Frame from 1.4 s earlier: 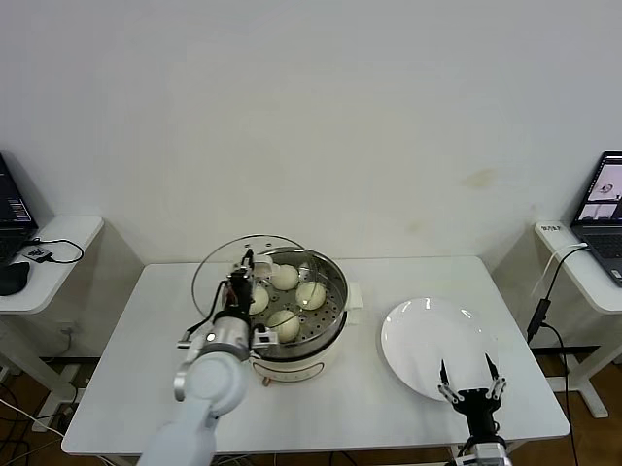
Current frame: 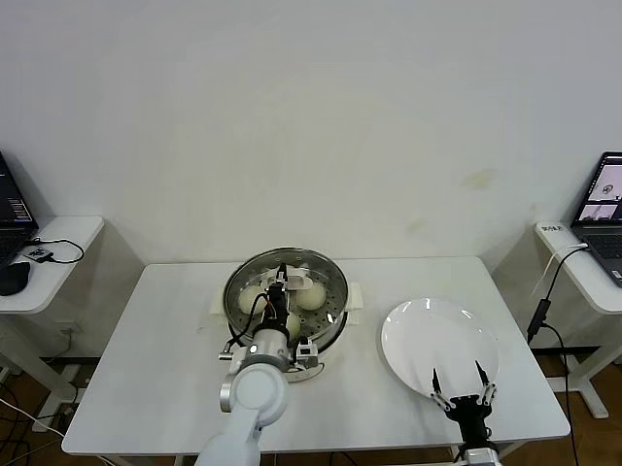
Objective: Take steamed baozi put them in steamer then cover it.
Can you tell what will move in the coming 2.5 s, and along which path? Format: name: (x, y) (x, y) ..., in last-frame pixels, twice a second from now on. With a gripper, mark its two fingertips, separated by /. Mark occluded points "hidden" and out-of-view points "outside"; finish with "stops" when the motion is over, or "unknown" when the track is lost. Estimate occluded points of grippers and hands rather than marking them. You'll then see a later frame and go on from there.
robot's left gripper: (284, 263)/(285, 266) (286, 262)/(286, 264) (288, 259)/(290, 272) (267, 267)/(279, 295) (195, 321)/(236, 341) (146, 368)/(192, 370)
robot's right gripper: (476, 362)/(436, 369) (473, 363)/(434, 370) (472, 364)/(433, 371) (475, 365)/(435, 372) (465, 367)/(425, 375) (450, 382)/(411, 392)

